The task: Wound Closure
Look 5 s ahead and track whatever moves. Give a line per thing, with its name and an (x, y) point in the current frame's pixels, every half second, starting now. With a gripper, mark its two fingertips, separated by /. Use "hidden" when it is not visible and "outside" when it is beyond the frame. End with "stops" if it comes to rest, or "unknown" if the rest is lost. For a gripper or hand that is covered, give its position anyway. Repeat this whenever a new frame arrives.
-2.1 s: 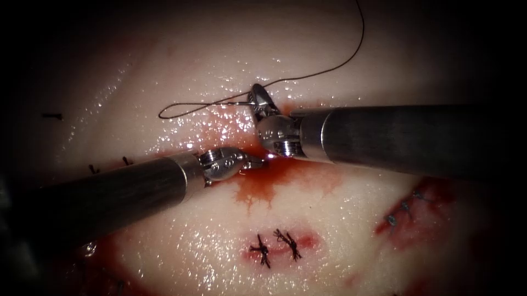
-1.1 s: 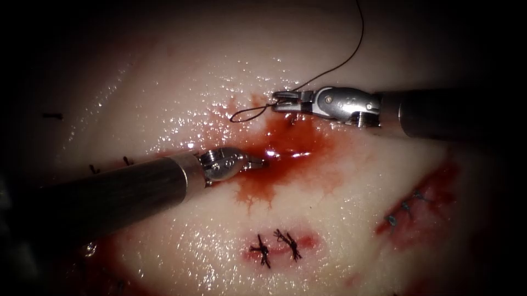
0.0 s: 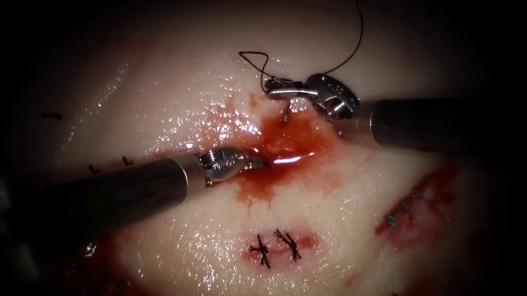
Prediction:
curved suture needle: (286, 100) (287, 104) (271, 118) (273, 126) (273, 139) (273, 142) (273, 142) (274, 140) (276, 138) (274, 148) (276, 150)
black suture thread: (301, 72) (301, 67) (296, 71) (301, 70) (301, 82) (301, 84) (301, 85) (303, 83) (306, 79) (302, 76) (300, 77)
left gripper: (266, 161)/(264, 166) (266, 163)/(264, 167) (267, 163)/(265, 167) (267, 163)/(265, 167) (265, 163)/(263, 167) (263, 163)/(261, 167) (262, 163)/(260, 168) (261, 163)/(259, 168) (259, 162)/(257, 167) (252, 159)/(251, 163) (253, 160)/(251, 165)
right gripper: (266, 83)/(267, 95) (269, 83)/(270, 94) (247, 89)/(248, 99) (258, 98)/(259, 108) (254, 100)/(260, 118) (270, 91)/(271, 116) (273, 89)/(265, 121) (273, 91)/(265, 116) (270, 99)/(267, 109) (269, 110)/(267, 118) (278, 99)/(280, 122)

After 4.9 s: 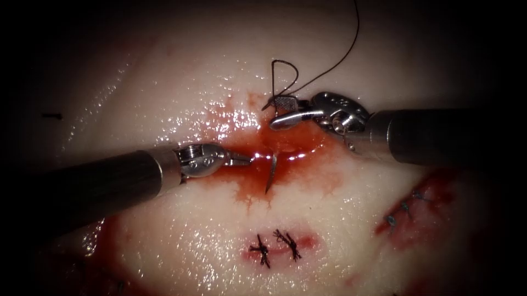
curved suture needle: (275, 150) (278, 148) (278, 147) (279, 149) (279, 147) (278, 145) (278, 147) (279, 155) (276, 144) (284, 133) (288, 128)
left gripper: (251, 160)/(249, 164) (259, 163)/(259, 169) (267, 151)/(259, 185) (275, 157)/(267, 191) (279, 161)/(274, 188) (282, 164)/(280, 182) (285, 173)/(285, 183) (283, 193)/(282, 204) (279, 178)/(279, 191) (291, 164)/(292, 176) (299, 157)/(300, 168)
right gripper: (269, 101)/(271, 124) (315, 90)/(318, 113) (316, 99)/(319, 121) (311, 102)/(314, 125) (309, 104)/(312, 127) (308, 106)/(311, 129) (308, 108)/(311, 129) (314, 112)/(315, 126) (314, 116)/(317, 138) (319, 115)/(323, 133) (314, 112)/(318, 127)

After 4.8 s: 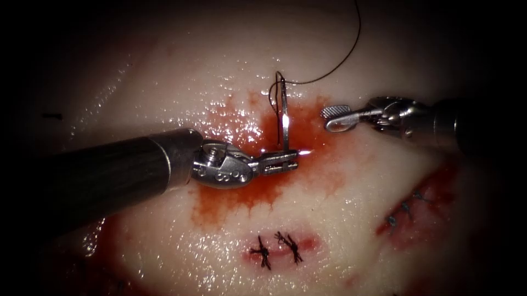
curved suture needle: (286, 125) (291, 132) (294, 136) (299, 143) (300, 144) (303, 147) (308, 149) (312, 151) (310, 147) (297, 138) (285, 133)
left gripper: (296, 154)/(297, 165) (303, 161)/(303, 172) (306, 165)/(306, 175) (311, 168)/(311, 178) (312, 170)/(312, 180) (302, 163)/(302, 171) (290, 153)/(290, 160) (278, 144)/(278, 149) (279, 145)/(277, 150) (273, 147)/(270, 152) (271, 146)/(265, 154)
right gripper: (322, 112)/(325, 127) (303, 113)/(308, 127) (295, 121)/(296, 136) (283, 130)/(287, 145) (280, 123)/(281, 139) (284, 120)/(284, 134) (289, 118)/(288, 130) (294, 116)/(293, 126) (293, 110)/(293, 121) (285, 102)/(284, 115) (276, 101)/(274, 114)

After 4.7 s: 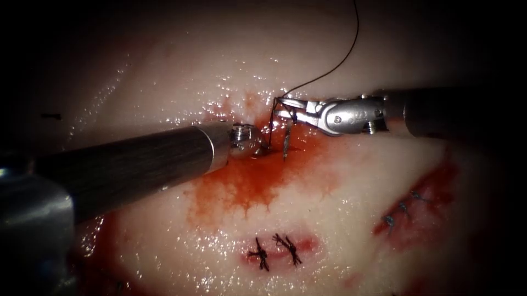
curved suture needle: (288, 134) (283, 133) (278, 132) (275, 130) (274, 125) (277, 125) (278, 125) (279, 126) (281, 127) (280, 127) (281, 132)
left gripper: (272, 147)/(268, 153) (270, 145)/(263, 155) (269, 142)/(258, 158) (266, 148)/(256, 163) (259, 168)/(258, 173) (260, 175)/(258, 180) (262, 182)/(261, 187) (262, 185)/(261, 192) (261, 187)/(260, 194) (258, 187)/(258, 193) (256, 187)/(255, 192)
right gripper: (279, 99)/(278, 113) (274, 102)/(271, 115) (268, 105)/(265, 117) (267, 104)/(263, 116) (270, 97)/(267, 109) (269, 99)/(266, 110) (267, 97)/(264, 106) (269, 94)/(264, 102) (273, 94)/(268, 101) (272, 98)/(267, 105) (271, 105)/(266, 112)

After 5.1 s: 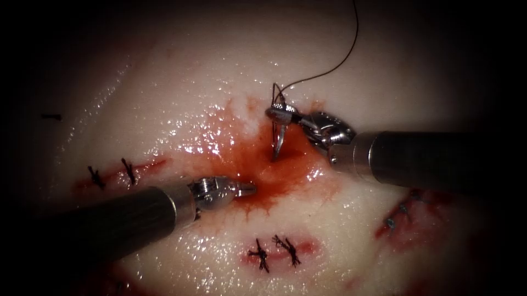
curved suture needle: (281, 133) (281, 135) (281, 137) (280, 140) (278, 144) (272, 151) (259, 171) (266, 166) (274, 147) (275, 141) (276, 138)
black suture thread: (299, 81) (298, 84) (297, 87) (296, 89) (295, 92) (291, 95) (282, 95) (287, 95) (295, 93) stops
left gripper: (255, 187)/(254, 192) (255, 188)/(254, 194) (255, 190)/(254, 195) (254, 191)/(253, 197) (253, 192)/(252, 198) (253, 195)/(252, 201) (250, 195)/(249, 201) (246, 186)/(245, 193) (254, 162)/(252, 183) (266, 157)/(264, 176) (276, 156)/(276, 169)
right gripper: (271, 106)/(266, 113) (271, 111)/(266, 117) (270, 116)/(266, 120) (269, 120)/(265, 125) (267, 125)/(263, 129) (260, 134)/(257, 138) (245, 159)/(241, 163) (262, 130)/(262, 136) (284, 117)/(285, 126) (294, 117)/(296, 126) (301, 118)/(303, 127)

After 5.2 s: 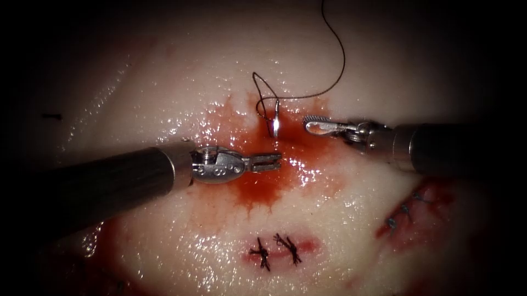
curved suture needle: (276, 136) (272, 158) (261, 177) (241, 196) (229, 207) (226, 207) (217, 210) (200, 239) (155, 222) (128, 187) (127, 172)
black suture thread: (297, 90) (306, 93) (310, 96) (305, 103) (304, 106) (306, 104) (292, 116) (274, 150) (259, 145) (248, 127) (246, 123)
left gripper: (281, 156)/(281, 167) (272, 181)/(271, 192) (257, 202)/(255, 214) (234, 217)/(232, 231) (219, 230)/(217, 246) (217, 237)/(215, 251) (207, 241)/(207, 255) (191, 272)/(190, 281) (149, 256)/(151, 266) (124, 220)/(129, 233) (124, 204)/(129, 217)
right gripper: (304, 119)/(306, 127) (301, 126)/(303, 143) (295, 134)/(297, 160) (284, 143)/(287, 177) (275, 147)/(276, 185) (267, 151)/(266, 176) (268, 183)/(266, 190) (257, 238)/(255, 246) (264, 222)/(263, 249) (270, 173)/(270, 212) (269, 155)/(268, 179)

